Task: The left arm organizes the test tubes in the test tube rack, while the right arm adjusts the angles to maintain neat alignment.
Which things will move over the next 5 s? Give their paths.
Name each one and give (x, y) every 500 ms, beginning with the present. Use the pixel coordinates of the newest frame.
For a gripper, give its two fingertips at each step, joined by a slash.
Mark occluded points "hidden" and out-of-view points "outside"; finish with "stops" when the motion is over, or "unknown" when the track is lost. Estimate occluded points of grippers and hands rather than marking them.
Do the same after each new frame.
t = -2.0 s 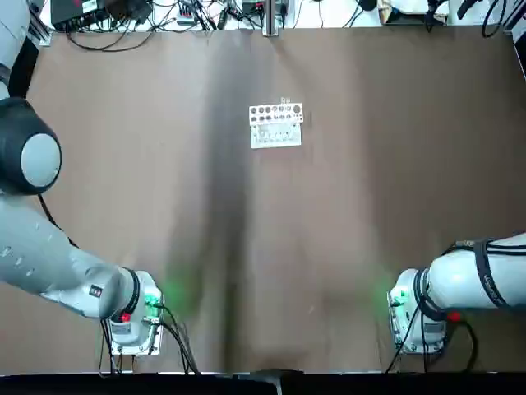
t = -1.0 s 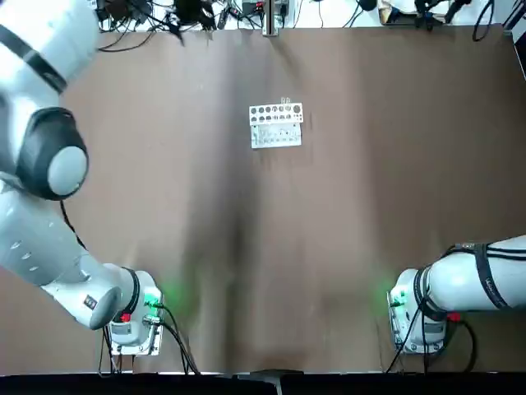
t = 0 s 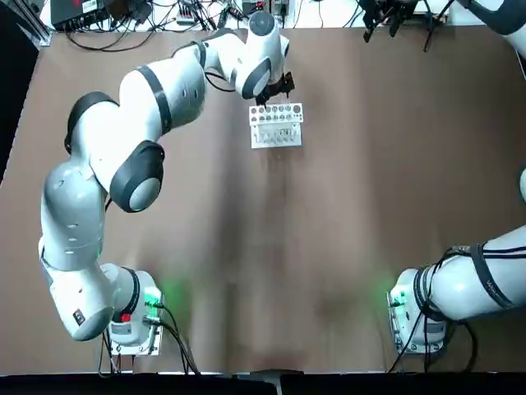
left gripper: (265, 109)/(288, 99) (267, 117)/(284, 110) (267, 119)/(282, 113) (268, 119)/(281, 115) (270, 119)/(280, 115) (271, 119)/(278, 116) (271, 118)/(278, 116) (271, 118)/(278, 116) (271, 118)/(277, 115) (272, 115)/(278, 113) (272, 112)/(278, 110)

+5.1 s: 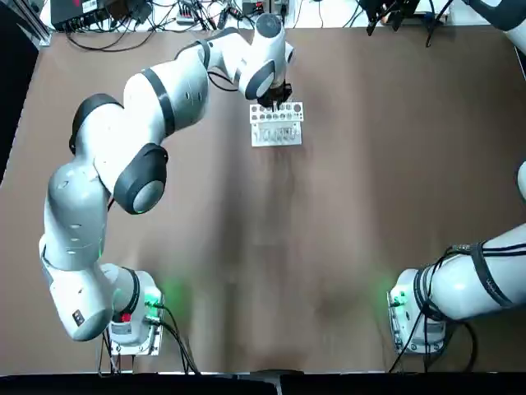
clear glass test tube: (275, 119) (274, 110) (273, 99) (270, 93) (273, 91) (274, 95) (274, 97) (274, 101) (275, 106) (277, 110) (277, 113)
left gripper: (272, 111)/(279, 109) (271, 101)/(278, 100) (270, 91)/(275, 89) (266, 84)/(272, 82) (269, 81)/(275, 80) (270, 86)/(275, 83) (270, 88)/(276, 86) (270, 92)/(277, 90) (271, 95)/(278, 93) (273, 99)/(280, 96) (271, 99)/(283, 96)

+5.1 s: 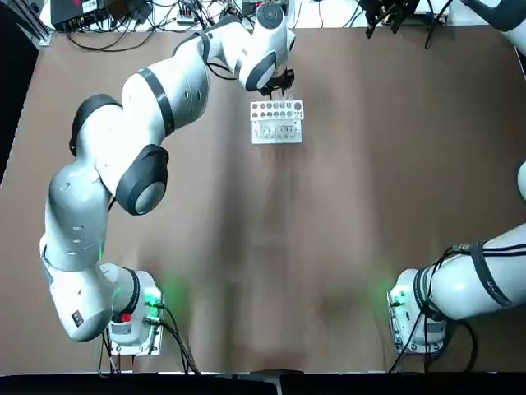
left gripper: (270, 100)/(284, 96) (255, 70)/(281, 63) (203, 36)/(230, 28) outside outside outside outside outside outside outside outside
right gripper: (368, 39)/(394, 33) (335, 62)/(359, 52) (286, 86)/(303, 82) (284, 95)/(298, 91) (281, 105)/(293, 100) (280, 110)/(289, 104) (280, 106)/(288, 101) (281, 101)/(288, 97) (280, 92)/(287, 88) (279, 83)/(286, 79) (326, 57)/(334, 53)

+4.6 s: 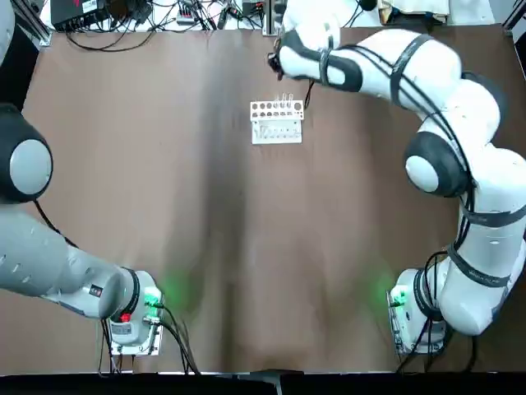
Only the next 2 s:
right gripper: (279, 81)/(286, 77) (338, 51)/(346, 47) (395, 24)/(403, 20) (417, 33)/(428, 33) (417, 34)/(443, 33)

